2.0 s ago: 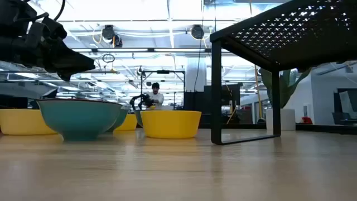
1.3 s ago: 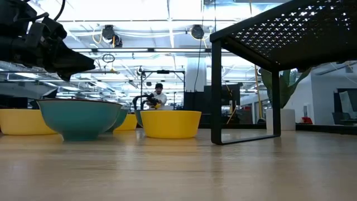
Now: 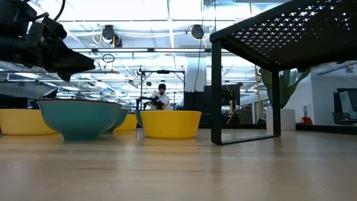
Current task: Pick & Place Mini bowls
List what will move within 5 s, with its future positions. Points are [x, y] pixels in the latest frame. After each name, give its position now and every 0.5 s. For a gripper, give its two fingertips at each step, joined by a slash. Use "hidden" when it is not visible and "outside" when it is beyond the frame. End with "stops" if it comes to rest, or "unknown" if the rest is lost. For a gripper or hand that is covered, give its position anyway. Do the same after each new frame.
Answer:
robot's left gripper: [96, 66]/[94, 63] [96, 66]/[94, 62] [96, 66]/[94, 63] [96, 66]/[94, 63] [96, 66]/[94, 63] [96, 66]/[94, 63] [96, 66]/[94, 62] [98, 40]/[96, 33] [91, 71]/[96, 65] [93, 104]/[108, 100] [100, 124]/[112, 122]

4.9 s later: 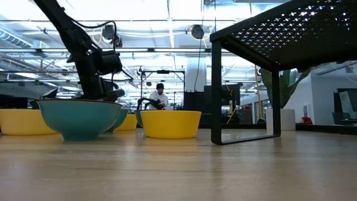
yellow mini bowl: [120, 122] [120, 122] [120, 122] [120, 122] [120, 122] [120, 122] [120, 122] [120, 122] [125, 118] [143, 84] [157, 34]
robot's left gripper: [98, 124]/[111, 122] [103, 118]/[113, 117] [103, 118]/[110, 117] [103, 118]/[108, 117] [104, 118]/[107, 117] [104, 118]/[107, 117] [104, 118]/[107, 117] [104, 118]/[107, 117] [113, 111]/[113, 111] [131, 78]/[131, 78] [144, 7]/[144, 7]

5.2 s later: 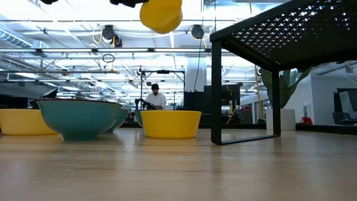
yellow mini bowl: [161, 14] [163, 13] [168, 21] [179, 31] [184, 34] [185, 32] [188, 31] [192, 32] [197, 40] [215, 0] [240, 12]
robot's left gripper: outside outside [155, 12]/[155, 12] [169, 17]/[169, 17] [175, 12]/[175, 12] [174, 12]/[174, 12] [176, 10]/[176, 10] [177, 8]/[178, 9] [177, 14]/[184, 13] outside [135, 1]/outside
robot's right gripper: [271, 69]/[270, 71] [271, 69]/[270, 71] [270, 57]/[270, 61] [263, 45]/[265, 49] [213, 40]/[222, 42] [199, 32]/[209, 33] [200, 38]/[206, 39] [204, 36]/[204, 36] [208, 40]/[208, 40] [222, 2]/[222, 2] [257, 16]/[257, 16]

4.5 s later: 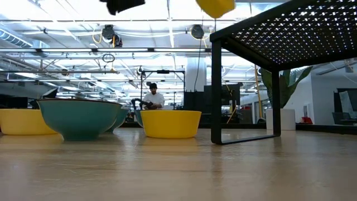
yellow mini bowl: [215, 0] [240, 12] [264, 24] [278, 32] [277, 34] [277, 36] stops
robot's left gripper: outside [135, 1]/outside [135, 1]/outside [135, 1]/outside [134, 4]/outside [134, 4]/outside [134, 4]/outside [134, 4]/outside [134, 4]/outside [134, 4]/outside [115, 55]/[123, 39]
robot's right gripper: [222, 2]/[222, 2] [257, 16]/[257, 16] [275, 29]/[275, 29] [278, 47]/[278, 47] [279, 49]/[279, 49] [282, 56]/[281, 56] [288, 53]/[286, 57] [285, 35]/[283, 41] outside/[260, 3] outside outside

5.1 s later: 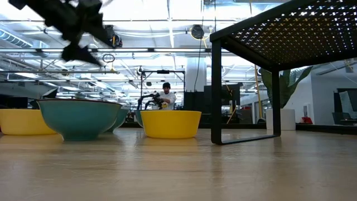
yellow mini bowl: [29, 122] [29, 122] [29, 122] [29, 122] [29, 122] [32, 122] [32, 122] [34, 122] [39, 122] stops
robot's left gripper: [102, 70]/[112, 52] [45, 91]/[60, 72] [16, 116]/[21, 119] [24, 118]/[29, 121] [20, 116]/[26, 121] [28, 98]/[43, 103] [23, 95]/[47, 103] [31, 110]/[50, 120] [41, 107]/[61, 114] [31, 102]/[54, 112] [15, 110]/[37, 123]

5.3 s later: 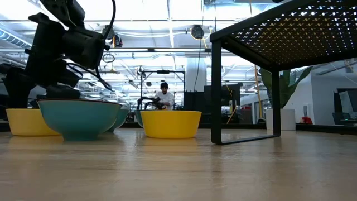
yellow mini bowl: [39, 122] [33, 122] [35, 122] [36, 122] [40, 122] [39, 122] [39, 122] [39, 122] [39, 122] [42, 114] [61, 84]
teal bowl with patterned interior: [80, 119] [80, 119] [80, 119] [80, 119] [80, 119] [80, 119] [80, 119] [80, 119] [80, 119] [82, 118] [89, 116]
robot's left gripper: [13, 110]/[35, 123] [13, 122]/[35, 133] [22, 125]/[45, 134] [19, 122]/[39, 132] [34, 119]/[45, 124] [21, 116]/[28, 121] [22, 116]/[29, 120] [23, 117]/[28, 120] [26, 117]/[30, 119] [19, 106]/[19, 106] [53, 62]/[53, 63]

